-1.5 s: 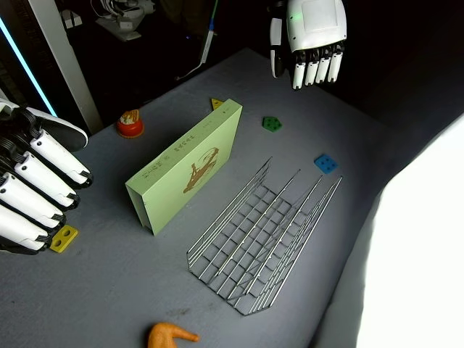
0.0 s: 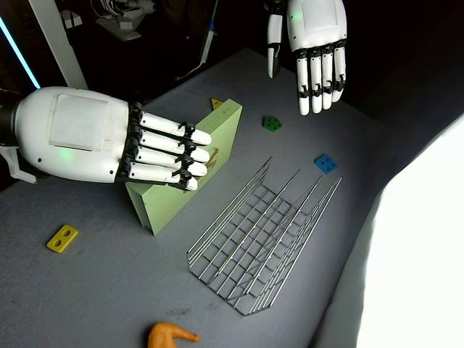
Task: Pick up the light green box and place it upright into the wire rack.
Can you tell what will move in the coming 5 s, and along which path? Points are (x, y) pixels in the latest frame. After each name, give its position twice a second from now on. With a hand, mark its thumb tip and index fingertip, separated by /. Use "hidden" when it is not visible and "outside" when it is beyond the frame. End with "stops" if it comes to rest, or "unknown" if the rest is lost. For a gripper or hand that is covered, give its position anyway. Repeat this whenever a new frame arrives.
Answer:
light green box: (187, 167) (187, 167) (187, 167) (187, 167) (186, 166) (188, 154) (190, 142) (192, 130) (211, 142) (225, 149) (234, 152)
left robot hand: (145, 134)/(210, 139) (154, 137)/(218, 140) (162, 140)/(226, 142) (171, 144)/(235, 143) (178, 151)/(223, 152) (181, 133)/(224, 136) (184, 116)/(225, 121) (187, 99)/(226, 106) (210, 111)/(249, 120) (224, 120)/(265, 130) (234, 126)/(274, 137)

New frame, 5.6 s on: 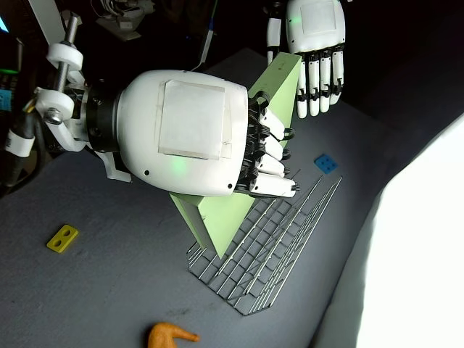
light green box: (239, 155) (240, 170) (249, 184) (242, 198) (237, 209) (241, 211) (245, 210) (248, 211) stops
left robot hand: (239, 131)/(278, 143) (239, 149)/(278, 160) (249, 165)/(287, 175) (238, 182)/(275, 195) (231, 194)/(268, 207) (233, 192)/(272, 206) (232, 180)/(290, 201) (225, 168)/(312, 199) (211, 116)/(270, 173) (153, 125)/(165, 181) (125, 131)/(128, 178)
right robot hand: (271, 79)/(302, 117) (272, 80)/(304, 117) (273, 79)/(303, 117) (272, 80)/(303, 117) (272, 79)/(303, 117) (272, 79)/(303, 117) (272, 80)/(303, 117) (272, 80)/(303, 117) (273, 79)/(301, 115) (273, 80)/(293, 89) (278, 80)/(297, 88)

